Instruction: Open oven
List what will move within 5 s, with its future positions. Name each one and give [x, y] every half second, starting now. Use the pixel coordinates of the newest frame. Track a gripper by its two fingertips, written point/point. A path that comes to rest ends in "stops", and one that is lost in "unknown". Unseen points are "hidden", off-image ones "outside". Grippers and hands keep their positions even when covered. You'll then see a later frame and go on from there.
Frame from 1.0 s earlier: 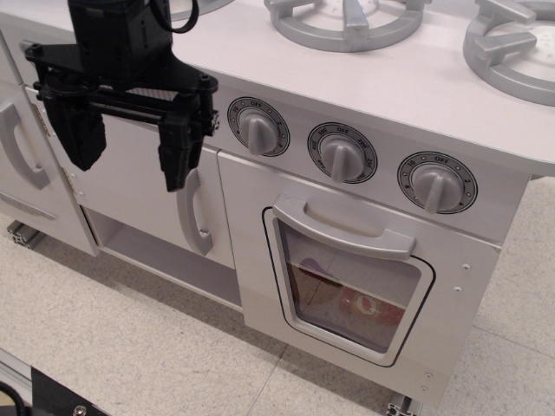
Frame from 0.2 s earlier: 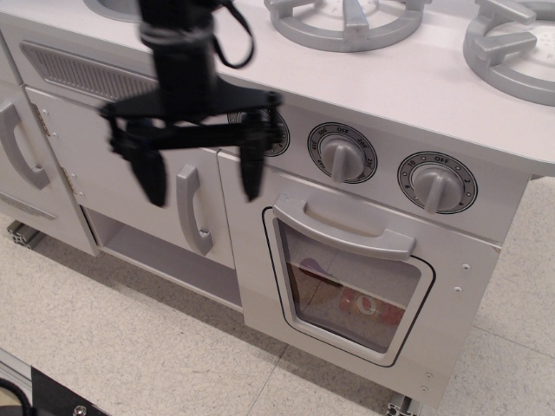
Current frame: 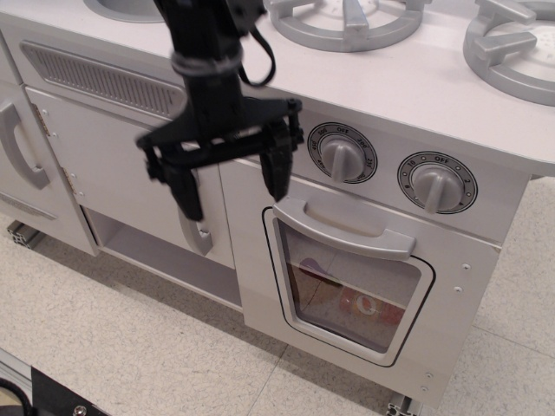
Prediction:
white oven door with window: [347, 279] [347, 279] [347, 279] [347, 279] [347, 279] [342, 296] [338, 308] stops
black robot gripper: [195, 220]/[278, 200] [243, 257]/[301, 217] [273, 262]/[322, 218] [283, 271]/[324, 219] [291, 277]/[329, 224] [261, 294]/[310, 249] [218, 300]/[280, 264] [207, 223]/[279, 197] [174, 177]/[245, 164] [166, 194]/[235, 191] [173, 231]/[240, 221]

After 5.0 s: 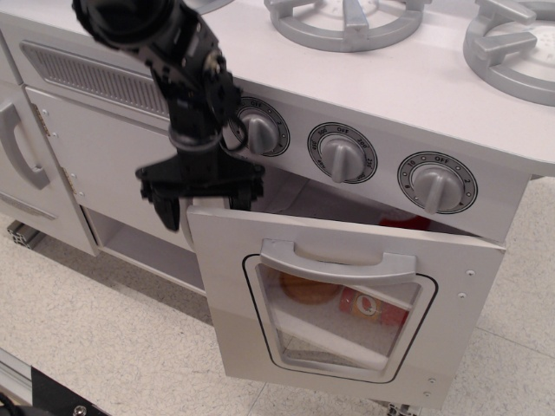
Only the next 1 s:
white oven door with window: [338, 308] [341, 338] [357, 362]
black robot gripper: [173, 231]/[240, 221] [193, 273]/[267, 273] [228, 315]/[305, 315]

